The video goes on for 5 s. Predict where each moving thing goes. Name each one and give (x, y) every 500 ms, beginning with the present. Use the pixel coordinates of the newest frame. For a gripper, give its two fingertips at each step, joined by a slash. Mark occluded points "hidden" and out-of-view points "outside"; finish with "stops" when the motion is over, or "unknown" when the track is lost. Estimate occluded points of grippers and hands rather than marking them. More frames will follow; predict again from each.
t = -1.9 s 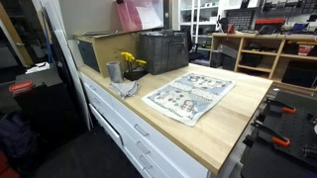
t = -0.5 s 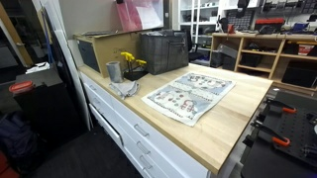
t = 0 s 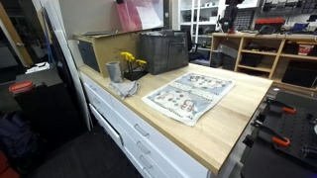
gripper: (229, 29)/(225, 31) (226, 32)/(222, 34) (221, 37)/(215, 40) (217, 57)/(210, 59) (219, 62)/(212, 65) (218, 63)/(211, 66) (217, 68)/(210, 70) (217, 70)/(210, 73) (219, 70)/(212, 72) (225, 75)/(218, 77) (231, 79)/(223, 81)

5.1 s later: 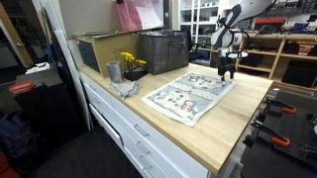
gripper: (232, 79)/(224, 81) (233, 83)/(224, 84) (232, 84)/(223, 85) (231, 85)/(220, 82) (229, 82)/(220, 79) (226, 82)/(223, 81) (225, 80)/(224, 80) (232, 78)/(224, 79) (245, 81)/(231, 81) (235, 82)/(225, 81) (229, 81)/(227, 81)

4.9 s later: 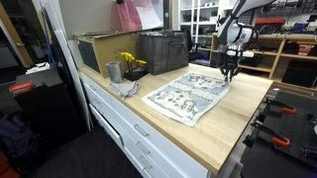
patterned white towel: (188, 96) (187, 96) (186, 97) (185, 98) (184, 98) (183, 99) (182, 101) (181, 103) stops
gripper: (231, 82)/(226, 81) (225, 79)/(225, 79) (211, 78)/(211, 78) (202, 78)/(202, 78) (200, 79)/(200, 79) (196, 83)/(196, 83) (192, 89)/(192, 89) (189, 100)/(189, 100) (189, 103)/(189, 103) (191, 109)/(191, 109) (188, 110)/(187, 114)

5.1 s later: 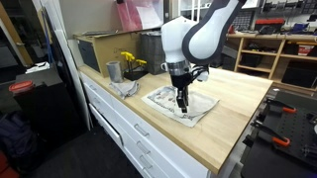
gripper: (186, 106)/(185, 112) (182, 82)/(176, 91) (181, 74)/(174, 83) (179, 78)/(172, 87) (178, 81)/(174, 87) (179, 83)/(178, 84) (180, 79)/(179, 80) (189, 82)/(184, 88) (189, 82)/(184, 87) (186, 83)/(185, 84) (186, 83)/(186, 83)

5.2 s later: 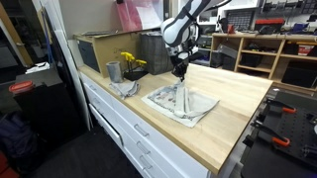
patterned white towel: (181, 103) (181, 103) (180, 103) (180, 103) (179, 103) (178, 103) (178, 104) (178, 104) (179, 104) (181, 102) (187, 91)
gripper: (183, 82)/(183, 82) (171, 82)/(171, 82) (163, 84)/(162, 84) (153, 85)/(153, 85) (141, 82)/(141, 82) (143, 74)/(135, 77) (159, 73)/(148, 78) (173, 83)/(165, 88) (174, 87)/(170, 90) (174, 88)/(174, 88) (192, 79)/(192, 80)

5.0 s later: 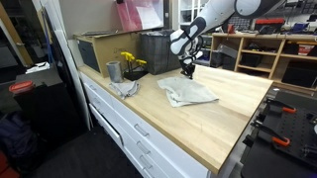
patterned white towel: (187, 91) (198, 85) stops
gripper: (192, 79)/(192, 80) (210, 76)/(210, 76) (220, 75)/(215, 77) (216, 67)/(206, 72) (211, 76)/(203, 81) (208, 82)/(205, 88) (210, 85)/(211, 93) (213, 89)/(214, 97) (216, 92)/(217, 100) (216, 94)/(217, 99) (216, 96)/(216, 97)

